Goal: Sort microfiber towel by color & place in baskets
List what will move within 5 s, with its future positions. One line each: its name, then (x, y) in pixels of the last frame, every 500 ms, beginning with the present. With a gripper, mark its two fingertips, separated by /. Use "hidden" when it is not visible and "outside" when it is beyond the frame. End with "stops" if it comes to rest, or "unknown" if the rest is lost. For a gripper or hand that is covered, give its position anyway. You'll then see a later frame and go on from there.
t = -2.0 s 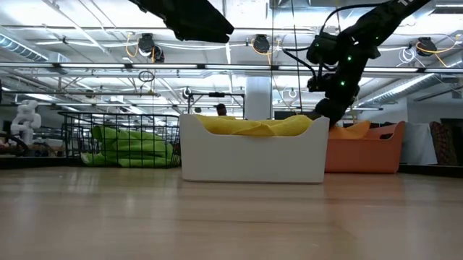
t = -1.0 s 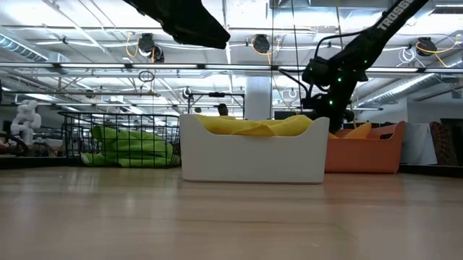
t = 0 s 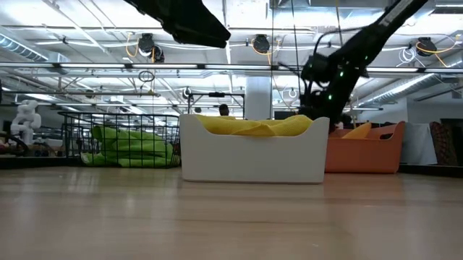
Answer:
robot's left gripper: (226, 45)/(229, 37) (225, 46)/(228, 38) (216, 34)/(219, 27) (191, 55)/(190, 53) (153, 81)/(153, 81) (133, 90)/(133, 89) (128, 90)/(128, 90) (123, 87)/(123, 87) (123, 82)/(123, 82) (119, 76)/(119, 76) (112, 70)/(112, 70)
robot's right gripper: (311, 141)/(311, 141) (315, 150)/(315, 150) (309, 94)/(309, 94) (322, 83)/(322, 83) (332, 98)/(332, 98) (343, 109)/(343, 109) (346, 110)/(346, 110) (352, 105)/(352, 105) (366, 92)/(366, 92) (378, 67)/(378, 67) (388, 53)/(388, 53)

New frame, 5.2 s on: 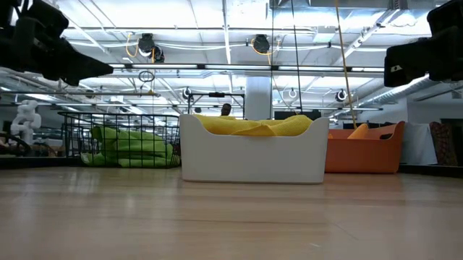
robot's left gripper: (112, 70)/(112, 70) (110, 61)/(110, 61) (113, 58)/(113, 58) (119, 67)/(119, 67) (120, 77)/(120, 77) (119, 66)/(119, 66) (119, 67)/(119, 67) (119, 66)/(119, 66) (116, 63)/(116, 63) stops
robot's right gripper: (388, 53)/(388, 53) (390, 53)/(390, 53) (390, 55)/(390, 55) (390, 55)/(390, 55) (389, 55)/(389, 55) (373, 64)/(373, 64) (377, 61)/(377, 61) (374, 63)/(374, 63) stops

